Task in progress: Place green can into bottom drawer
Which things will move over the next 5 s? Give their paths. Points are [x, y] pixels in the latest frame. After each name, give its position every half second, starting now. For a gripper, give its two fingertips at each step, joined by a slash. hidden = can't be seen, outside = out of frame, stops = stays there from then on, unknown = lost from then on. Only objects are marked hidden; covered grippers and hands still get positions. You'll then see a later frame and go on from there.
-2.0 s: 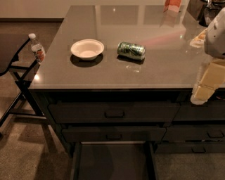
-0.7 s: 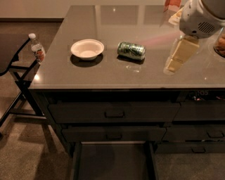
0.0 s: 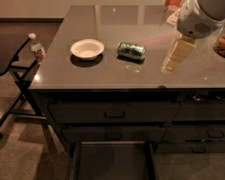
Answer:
green can: [131, 51] [131, 51] [131, 51] [131, 51] [131, 51] [131, 51] [131, 51] [131, 51] [128, 53] [127, 54] [127, 54]
robot gripper: [166, 71]/[168, 21] [156, 65]/[161, 19] [146, 62]/[153, 21] [138, 61]/[147, 25] [133, 62]/[143, 30] [130, 64]/[140, 33] [126, 65]/[136, 37] [125, 63]/[133, 41] [126, 60]/[130, 46] [126, 58]/[129, 47] [126, 58]/[129, 47]

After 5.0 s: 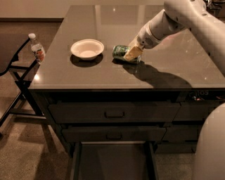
green can: [127, 54] [131, 56] [139, 58] [147, 68] [155, 91] [158, 98] [157, 107] [155, 120] [152, 134] [146, 142] [139, 150]
robot gripper: [126, 58]/[129, 47] [130, 60]/[133, 48] [138, 63]/[140, 48] [146, 74]/[148, 56] [154, 99]/[157, 80] [157, 106]/[160, 87] [156, 113]/[159, 95] [154, 127]/[156, 110] [153, 141]/[154, 125] [145, 149]/[147, 133] [137, 156]/[141, 141]

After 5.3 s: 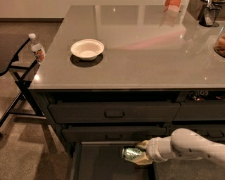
green can: [134, 155] [133, 152] [132, 151] [130, 153] [128, 156] [127, 159] [125, 159] [124, 158] [123, 156] stops
robot gripper: [132, 161]/[136, 146] [131, 158]/[135, 144] [130, 157]/[134, 144] [129, 159]/[132, 146] [127, 162]/[130, 149] [126, 166]/[127, 153] [124, 165]/[126, 154] [123, 163]/[126, 152] [122, 161]/[126, 151] stops

